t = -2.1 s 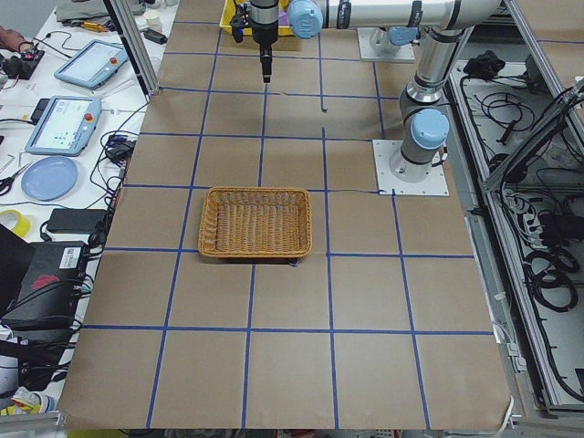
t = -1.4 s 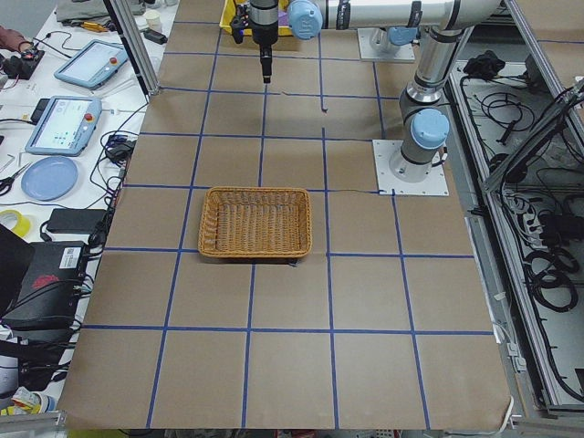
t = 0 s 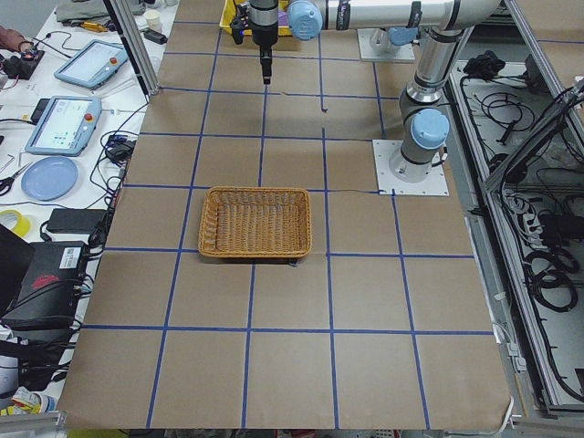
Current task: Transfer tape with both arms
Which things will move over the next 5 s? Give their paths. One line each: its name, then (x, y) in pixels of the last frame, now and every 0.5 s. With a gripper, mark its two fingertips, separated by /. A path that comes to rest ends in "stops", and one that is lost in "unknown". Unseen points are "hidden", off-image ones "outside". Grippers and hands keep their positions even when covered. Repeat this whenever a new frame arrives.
robot's right gripper: outside outside outside outside outside outside (271, 10)/(262, 4) (271, 13)/(267, 10) (265, 4)/(263, 2) outside (236, 13)/(235, 11)

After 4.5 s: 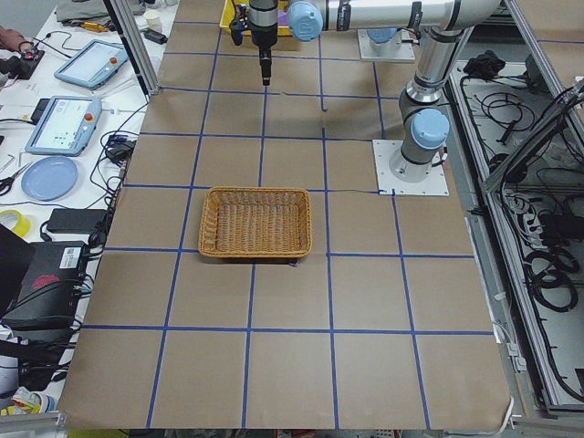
yellow tape roll: hidden hidden (234, 59) (239, 78) (243, 84) (246, 89) stops
robot's left gripper: (266, 86)/(265, 68) (266, 85)/(265, 68) (266, 86)/(265, 68) (266, 86)/(265, 68) (266, 86)/(265, 68) (266, 86)/(265, 68) (265, 86)/(264, 68) (251, 89)/(249, 70) (235, 87)/(233, 67) (240, 98)/(238, 80) (245, 104)/(243, 87)
robot's right gripper: outside (236, 16)/(235, 13) (235, 58)/(235, 55) (243, 81)/(243, 78) (246, 85)/(246, 82) (247, 86)/(246, 83) (241, 75)/(240, 62) (245, 18)/(247, 5) outside outside outside

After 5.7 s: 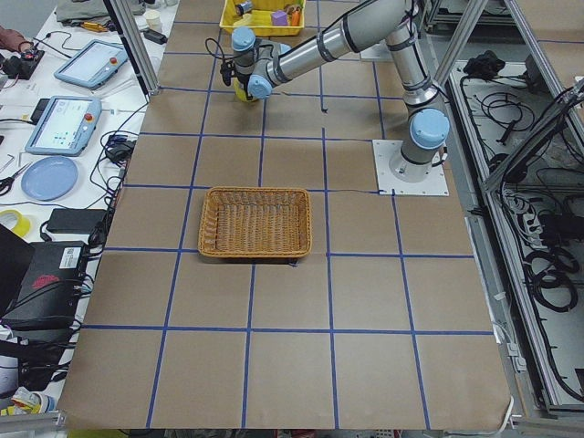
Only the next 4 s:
yellow tape roll: (246, 89) (231, 81) (231, 116) (233, 157) (244, 205) (250, 215) (255, 225) stops
robot's left gripper: (250, 101)/(249, 94) (237, 93)/(236, 88) (221, 111)/(221, 106) (229, 174)/(229, 169) (242, 221)/(242, 215) (249, 232)/(250, 226) (253, 229)/(254, 204) (248, 157)/(246, 135) (255, 95)/(254, 76)

